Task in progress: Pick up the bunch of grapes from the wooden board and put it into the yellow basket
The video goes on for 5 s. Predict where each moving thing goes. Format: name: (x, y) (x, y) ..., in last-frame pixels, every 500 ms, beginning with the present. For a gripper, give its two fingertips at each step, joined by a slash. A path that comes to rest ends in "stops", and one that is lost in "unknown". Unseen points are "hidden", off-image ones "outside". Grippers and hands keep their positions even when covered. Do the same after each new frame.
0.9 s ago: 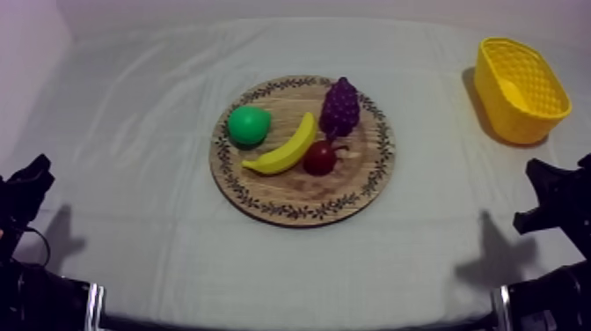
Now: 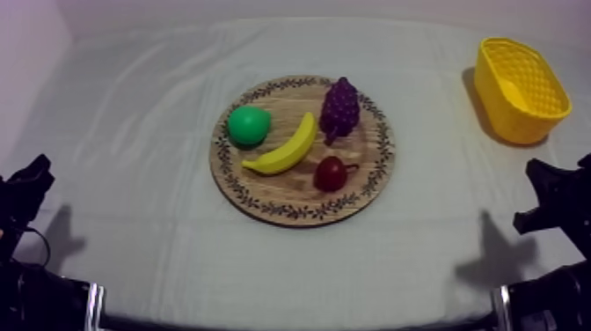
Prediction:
purple bunch of grapes: (340, 110) (340, 110) (340, 110) (340, 110) (340, 110) (340, 110) (340, 110) (340, 110) (340, 110) (352, 90) (383, 39)
red toy cherry: (331, 174) (328, 161) stops
robot's right gripper: (541, 172)/(541, 172) (545, 166)/(546, 166) (560, 70)/(561, 70) outside outside (385, 9)/(386, 9) (344, 25)/(404, 21) (341, 70)/(396, 63) (330, 102)/(381, 91) (331, 112)/(369, 101) (349, 79)/(385, 70)

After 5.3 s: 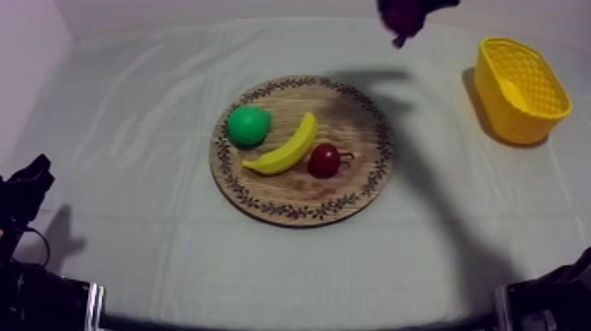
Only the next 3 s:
purple bunch of grapes: (402, 8) (456, 45) (510, 81) (509, 94) stops
robot's right gripper: (401, 5)/(440, 3) outside/(541, 6) (517, 38)/(562, 51) (527, 34)/(577, 46) (562, 68)/(583, 69) (564, 132)/(565, 132) (544, 174)/(544, 174)

